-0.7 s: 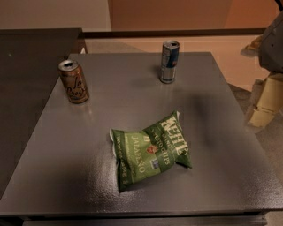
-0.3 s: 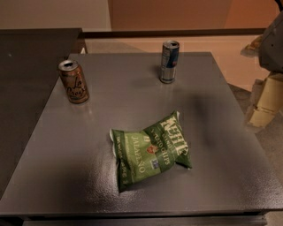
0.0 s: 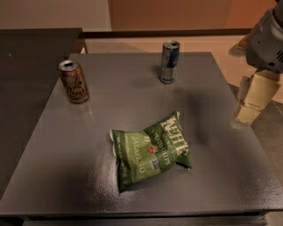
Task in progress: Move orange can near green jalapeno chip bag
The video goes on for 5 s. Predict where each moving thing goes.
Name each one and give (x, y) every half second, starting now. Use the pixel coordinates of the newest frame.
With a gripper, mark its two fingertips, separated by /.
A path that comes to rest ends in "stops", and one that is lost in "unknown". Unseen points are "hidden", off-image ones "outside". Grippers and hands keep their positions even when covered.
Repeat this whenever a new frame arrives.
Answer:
orange LaCroix can: (74, 82) (74, 82) (74, 82) (74, 82) (74, 82) (74, 82) (74, 82) (74, 82) (73, 81) (80, 75) (95, 75)
robot gripper with beige fingers: (237, 125)/(230, 52) (199, 120)/(197, 52) (164, 116)/(168, 53) (132, 113)/(141, 55) (100, 111)/(114, 56) (85, 106)/(98, 57) (70, 102)/(82, 57) (61, 96)/(70, 59) (63, 84)/(69, 64) (72, 78)/(78, 58) (87, 79)/(94, 59)

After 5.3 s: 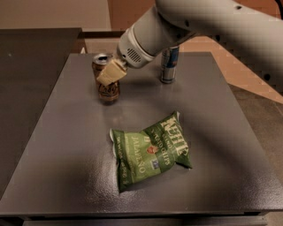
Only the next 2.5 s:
orange LaCroix can: (106, 77) (126, 85) (139, 90) (142, 98) (142, 101) (147, 102)
robot gripper with beige fingers: (99, 81)/(105, 61) (120, 89)/(126, 68) (134, 96)/(140, 73) (138, 104)/(143, 80) (138, 108)/(144, 83) (138, 116)/(146, 76)

